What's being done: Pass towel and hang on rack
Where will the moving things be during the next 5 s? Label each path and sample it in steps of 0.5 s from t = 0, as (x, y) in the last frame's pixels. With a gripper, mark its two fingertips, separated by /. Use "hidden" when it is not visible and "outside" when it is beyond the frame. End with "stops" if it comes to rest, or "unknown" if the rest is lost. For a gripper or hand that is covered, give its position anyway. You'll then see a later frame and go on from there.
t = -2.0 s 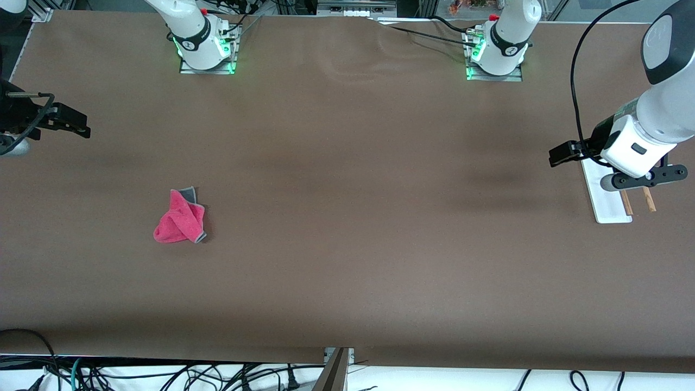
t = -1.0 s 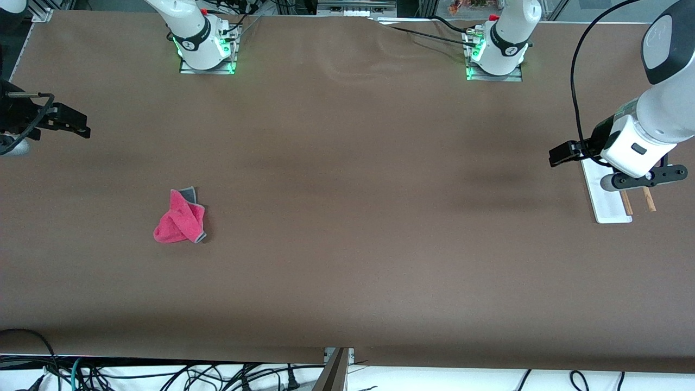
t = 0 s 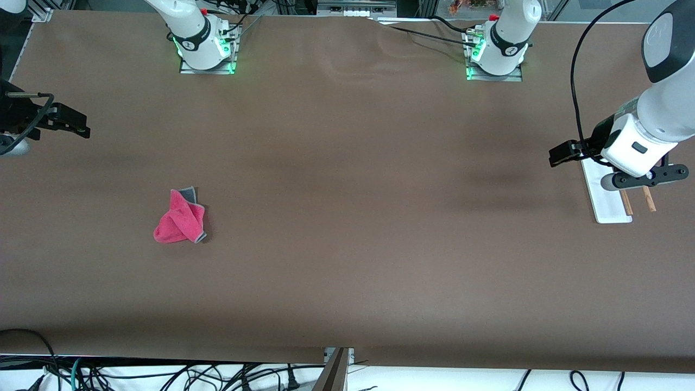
robot's right gripper: (40, 136)/(86, 134) (40, 136)/(86, 134) (39, 136)/(85, 135) (42, 140)/(88, 138) (51, 147)/(95, 145) (68, 163)/(109, 162) (93, 187)/(131, 185) (121, 209)/(156, 205) (144, 218)/(176, 213) (156, 219)/(186, 215) (162, 220)/(191, 216)

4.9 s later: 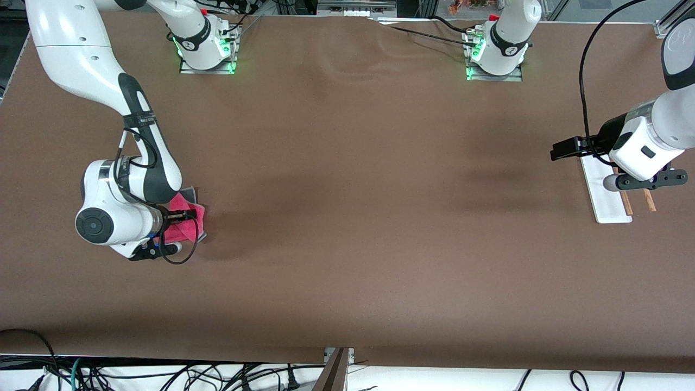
pink and grey towel: (182, 218) (186, 220) (190, 221) (198, 224) (216, 227) (271, 217) (303, 215) (334, 213) (360, 204) (376, 193) (380, 190)
robot's left gripper: (553, 155)/(591, 152) (551, 155)/(589, 152) (551, 155)/(589, 152) (551, 155)/(589, 152) (551, 155)/(589, 152) (551, 155)/(589, 152) (533, 157)/(567, 154) (480, 169)/(508, 171) (444, 188)/(464, 200) (430, 204)/(445, 209) (407, 210)/(424, 202)
robot's right gripper: (161, 220)/(190, 215) (171, 219)/(186, 217) (183, 218)/(184, 218) (191, 224)/(192, 224) (213, 222)/(214, 222) (269, 211)/(269, 211) (310, 204)/(311, 204) (335, 199)/(336, 199) (366, 188)/(367, 188) (381, 179)/(382, 179) (385, 177)/(385, 177)

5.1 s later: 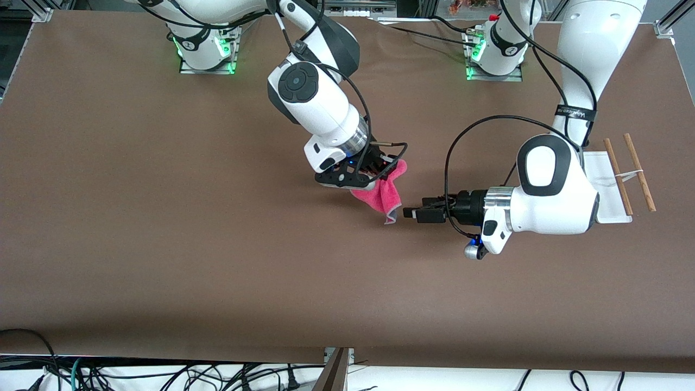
pink and grey towel: (380, 190) (379, 190) (378, 190) (384, 196) (403, 213) (442, 207) (524, 180) (590, 168) (609, 170) (609, 174) (621, 175)
robot's left gripper: (404, 211)/(422, 201) (383, 212)/(401, 199) (379, 210)/(387, 204) (383, 209)/(384, 209) (398, 218)/(399, 217) (455, 208)/(455, 208) (538, 163)/(539, 163) (620, 152)/(621, 152) (627, 152)/(628, 152) (625, 155)/(626, 156) (645, 156)/(646, 157)
robot's right gripper: (385, 178)/(385, 178) (384, 179)/(384, 179) (384, 179)/(384, 179) (383, 179)/(384, 179) (372, 178)/(395, 180) (355, 182)/(388, 185) (304, 189)/(339, 188) (212, 197)/(248, 192) (112, 184)/(151, 184) (51, 165)/(97, 168) (22, 127)/(68, 133)

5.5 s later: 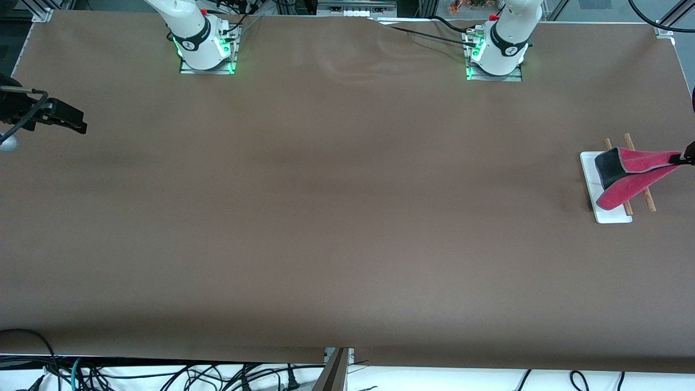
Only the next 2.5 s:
robot's left gripper: (671, 160)/(672, 160) (674, 163)/(677, 167) (687, 160)/outside (685, 167)/outside (644, 155)/(682, 160) (581, 133)/(624, 131)

